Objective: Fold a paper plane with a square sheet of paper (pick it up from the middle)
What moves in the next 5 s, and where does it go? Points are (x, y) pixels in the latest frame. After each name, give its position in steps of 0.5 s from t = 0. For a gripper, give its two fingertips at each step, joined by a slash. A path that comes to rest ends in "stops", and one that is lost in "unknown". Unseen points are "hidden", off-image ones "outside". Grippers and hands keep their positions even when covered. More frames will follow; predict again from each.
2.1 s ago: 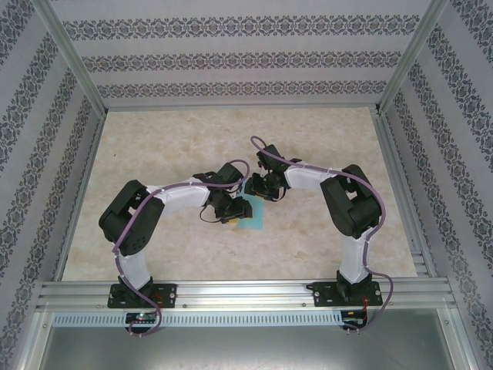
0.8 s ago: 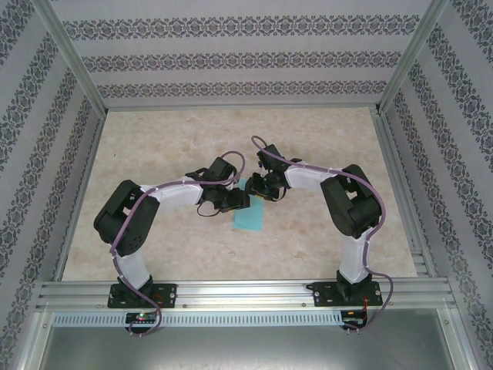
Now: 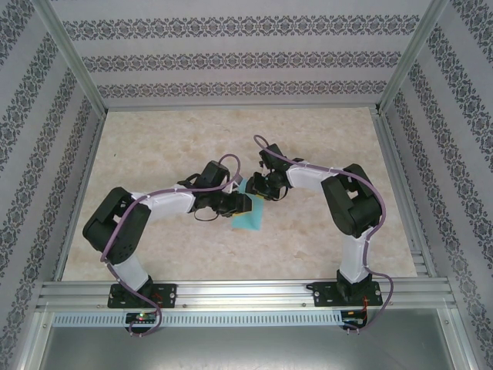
robot's right gripper: (248, 193)/(256, 196) (250, 190)/(257, 195) (257, 193)/(263, 197) (254, 201)/(258, 202) (255, 206)/(258, 207) stops

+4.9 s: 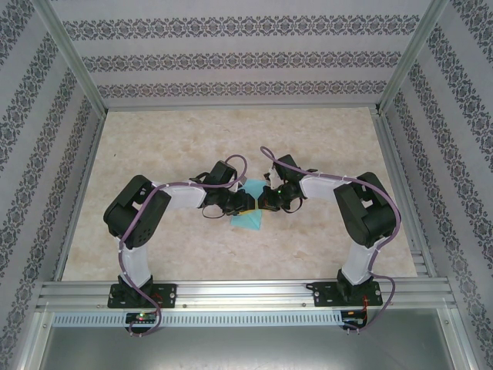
robot's left gripper: (251, 211)/(255, 209) (250, 211)/(254, 209) (249, 212)/(253, 211) (248, 213)/(252, 211) (248, 213)/(252, 211) (249, 205)/(252, 204) (243, 207)/(246, 206) (239, 205)/(242, 204) (236, 199)/(239, 198) (239, 192)/(242, 191) (243, 206)/(244, 206)

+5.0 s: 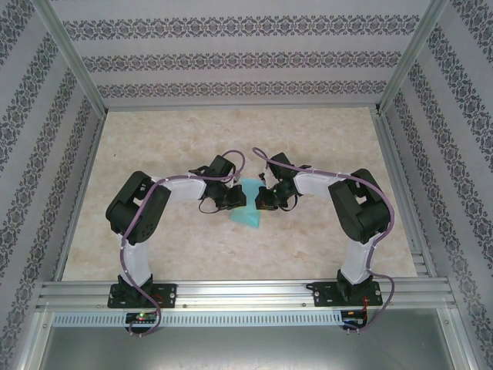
robot's right gripper: (257, 209)/(257, 209) (252, 205)/(253, 205) (248, 220)/(249, 220) (249, 221)/(249, 221) (249, 222)/(250, 222) (256, 228)/(256, 228) (252, 212)/(252, 212) (247, 214)/(247, 214) (248, 216)/(248, 216) (250, 223)/(250, 223) (257, 230)/(257, 230)

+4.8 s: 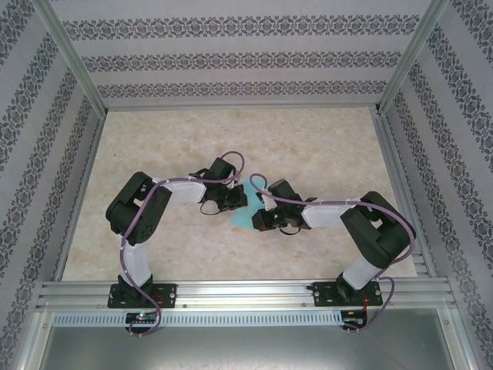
robot's left gripper: (245, 206)/(245, 206) (245, 205)/(246, 205) (246, 205)/(246, 205) (248, 205)/(249, 204) (252, 213)/(253, 213) (242, 204)/(243, 203) (228, 188)/(231, 187) (225, 194)/(233, 192) (232, 203)/(239, 200) (236, 207)/(243, 203) (242, 204)/(248, 200)
robot's right gripper: (253, 225)/(253, 225) (257, 230)/(257, 230) (253, 225)/(253, 225) (255, 227)/(255, 227) (255, 227)/(255, 227) (255, 227)/(255, 227) (253, 223)/(258, 224) (260, 197)/(270, 201) (256, 204)/(261, 205) stops

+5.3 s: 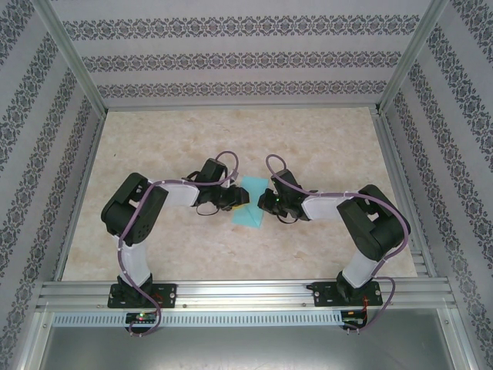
turquoise sheet of paper: (251, 201) (239, 192) (227, 182) (221, 182) (222, 189) (236, 196) (242, 200) (242, 200) (244, 202) (247, 204) (249, 205)
robot's left gripper: (244, 205)/(249, 202) (248, 198)/(248, 198) (238, 173)/(239, 173) (231, 179)/(231, 179) (239, 196)/(241, 197) (246, 197)/(259, 203) (211, 183)/(234, 181) (178, 197)/(200, 186) (180, 197)/(202, 186) (189, 195)/(209, 184) (236, 202)/(244, 200)
robot's right gripper: (260, 204)/(261, 204) (261, 196)/(270, 201) (290, 178)/(313, 190) (310, 186)/(333, 200) (322, 188)/(344, 205) (319, 190)/(341, 207) (282, 194)/(301, 203) (223, 200)/(232, 201) (220, 213)/(229, 213) (236, 223)/(246, 221) (256, 213)/(269, 217)

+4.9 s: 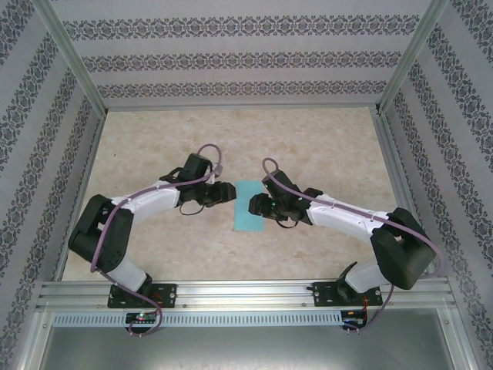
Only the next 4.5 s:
robot's left gripper: (225, 200)/(235, 197) (243, 210)/(247, 209) (240, 211)/(244, 210) (240, 211)/(243, 210) (240, 211)/(243, 210) (240, 211)/(244, 209) (240, 198)/(244, 197) (238, 201)/(241, 201) (238, 201)/(242, 201) (235, 199)/(238, 198)
robot's right gripper: (251, 208)/(263, 212) (256, 213)/(267, 219) (254, 221)/(266, 227) (251, 222)/(262, 229) (251, 223)/(258, 228) (260, 223)/(260, 223) (262, 226)/(262, 226) (256, 218)/(256, 218) (247, 211)/(247, 211) (244, 210)/(244, 210)

